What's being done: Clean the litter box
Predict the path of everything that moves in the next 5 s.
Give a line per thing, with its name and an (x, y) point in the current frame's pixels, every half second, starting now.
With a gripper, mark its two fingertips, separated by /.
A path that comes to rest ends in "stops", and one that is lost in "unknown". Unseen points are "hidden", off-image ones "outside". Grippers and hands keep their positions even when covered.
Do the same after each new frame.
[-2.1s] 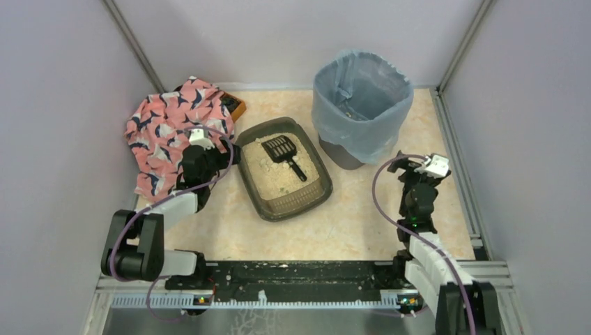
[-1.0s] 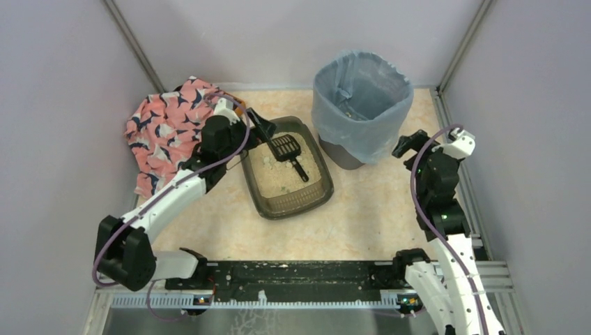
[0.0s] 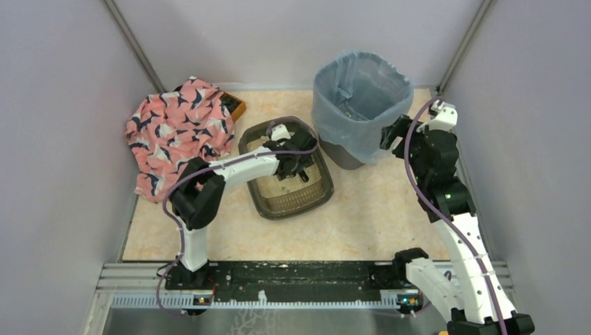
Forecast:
black slotted litter scoop: (288, 154) (288, 154) (286, 149) (284, 144) (282, 139) (274, 141) (271, 139) (271, 139) (275, 139) stops
robot's left gripper: (286, 172)/(305, 162) (294, 171)/(296, 169) (295, 165)/(296, 164) (296, 174)/(298, 174) (284, 162)/(286, 162) (274, 165)/(276, 165) (266, 165)/(268, 165) (267, 167)/(269, 167) (273, 162)/(275, 163) (271, 163)/(273, 163) (263, 162)/(272, 164)
robot's right gripper: (384, 128)/(407, 134) (382, 128)/(405, 133) (381, 129)/(403, 133) (377, 130)/(395, 133) (358, 131)/(372, 130) (297, 118)/(312, 113) (265, 93)/(287, 88) (270, 119)/(292, 113) (270, 125)/(290, 120) (277, 124)/(281, 123) (275, 123)/(280, 122)

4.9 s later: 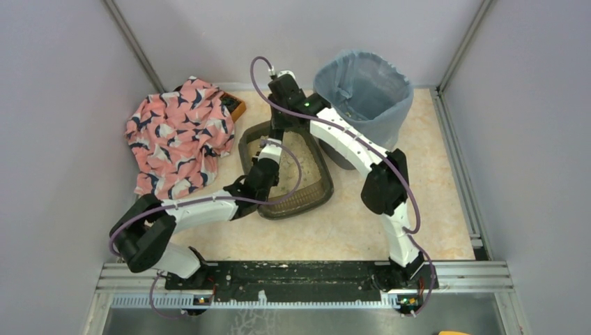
black slotted litter scoop: (277, 141) (283, 143) (289, 128) (287, 130) (286, 131) (284, 133) (282, 137) (284, 145) (287, 151) (289, 154) (289, 146)
robot's left gripper: (265, 163)/(272, 164) (243, 155)/(270, 155) (254, 152)/(269, 154) (281, 160)/(286, 168) (282, 163)/(287, 171) (289, 166)/(291, 171) (291, 171)/(291, 171) (287, 179)/(287, 179) (288, 185)/(288, 185) (289, 189)/(289, 189) (282, 176)/(287, 184)
robot's right gripper: (275, 123)/(280, 122) (282, 123)/(287, 122) (290, 108)/(294, 106) (288, 109)/(291, 107) (287, 110)/(290, 108) (284, 112)/(287, 110) (283, 113)/(286, 111) (289, 117)/(297, 108) (290, 128)/(295, 115) (288, 145)/(288, 145) (289, 134)/(289, 134)

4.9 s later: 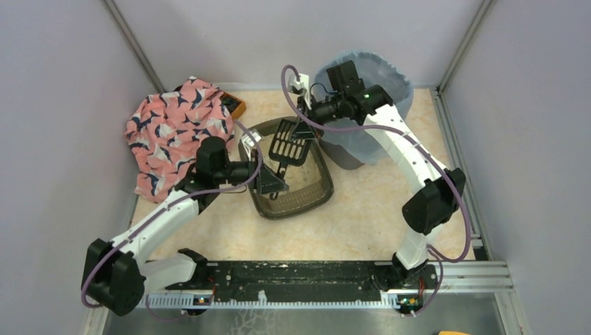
black slotted litter scoop: (288, 150) (297, 122) (287, 109) (281, 114) (275, 120) (271, 123) (270, 125) (269, 124) (266, 120) (258, 120) (275, 148)
robot's left gripper: (285, 181)/(289, 187) (254, 160)/(266, 169) (245, 151)/(252, 155) (244, 141)/(245, 148) (250, 138)/(251, 150) (244, 133)/(247, 142) (248, 135)/(249, 137) (245, 136)/(246, 137) (243, 127)/(244, 127) (242, 127)/(245, 126) (265, 143)/(268, 142)
robot's right gripper: (288, 138)/(288, 137) (303, 113)/(303, 112) (298, 99)/(298, 99) (291, 104)/(291, 104) (284, 108)/(284, 108) (282, 113)/(282, 113) (280, 115)/(280, 115) (280, 116)/(280, 115) (278, 119)/(284, 110) (292, 107)/(302, 96) (292, 111)/(303, 100)

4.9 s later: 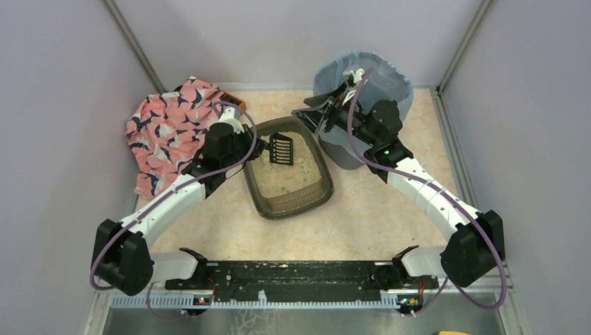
black slotted litter scoop: (275, 148) (278, 148) (280, 149) (280, 149) (280, 148) (286, 150) (285, 159) (282, 164) (270, 149) stops
small pale litter clump: (290, 164) (290, 164) (290, 164) (290, 164) (290, 164) (292, 165) (297, 166) (299, 167) (287, 150) (283, 151) (279, 153)
robot's left gripper: (263, 143)/(265, 142) (270, 146)/(273, 145) (266, 144)/(268, 143) (271, 139)/(274, 139) (268, 140)/(270, 139) (282, 142)/(284, 142) (275, 154)/(277, 153) (265, 161)/(266, 160) (251, 146)/(252, 145) (247, 146)/(247, 145) (246, 149)/(246, 147)
robot's right gripper: (292, 111)/(303, 100) (292, 113)/(303, 103) (293, 116)/(303, 106) (294, 120)/(305, 109) (295, 123)/(306, 112) (295, 124)/(306, 113) (295, 125)/(305, 115) (294, 128)/(304, 118) stops

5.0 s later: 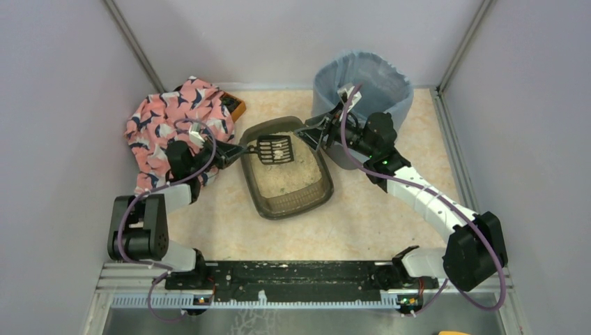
black slotted litter scoop: (267, 150) (266, 145) (265, 148) (263, 135) (266, 93) (298, 50) (324, 70) (334, 70) (278, 64) (263, 131) (265, 144)
small pale litter clump: (279, 153) (277, 149) (277, 154) (275, 142) (280, 101) (311, 62) hidden hidden hidden hidden hidden
robot's left gripper: (247, 149)/(247, 147) (249, 146)/(249, 144) (245, 148)/(246, 147) (242, 138)/(242, 136) (240, 96)/(240, 94) (272, 46)/(273, 45) (310, 69)/(311, 70) (324, 67)/(326, 69) (251, 46)/(254, 47) (250, 129)/(252, 129) (255, 143)/(257, 143)
robot's right gripper: (294, 131)/(304, 121) (294, 132)/(304, 123) (294, 132)/(304, 123) (297, 133)/(307, 123) (315, 116)/(327, 104) (340, 110)/(355, 107) (352, 114)/(368, 113) (352, 116)/(367, 116) (348, 117)/(363, 116) (342, 113)/(356, 113) (340, 114)/(353, 113)

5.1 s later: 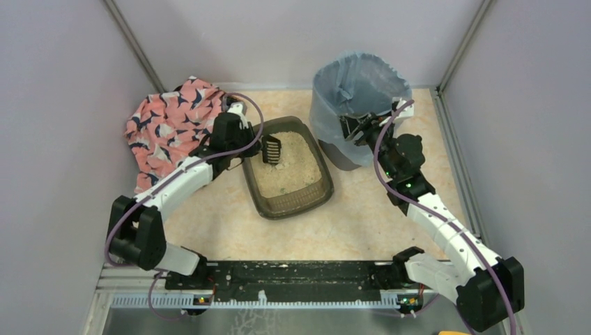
black slotted litter scoop: (266, 148) (275, 153) (284, 158) (282, 160) (268, 150) (269, 149) (268, 147) (272, 149) (285, 154) (290, 158) (283, 159)
robot's left gripper: (260, 146)/(262, 146) (279, 144)/(281, 144) (272, 159)/(274, 158) (265, 164)/(266, 163) (251, 155)/(252, 154) (256, 157)/(256, 156) (253, 151)/(255, 150) (258, 153)/(260, 152) (272, 159)/(274, 158) (278, 165)/(280, 164) (264, 167)/(265, 166)

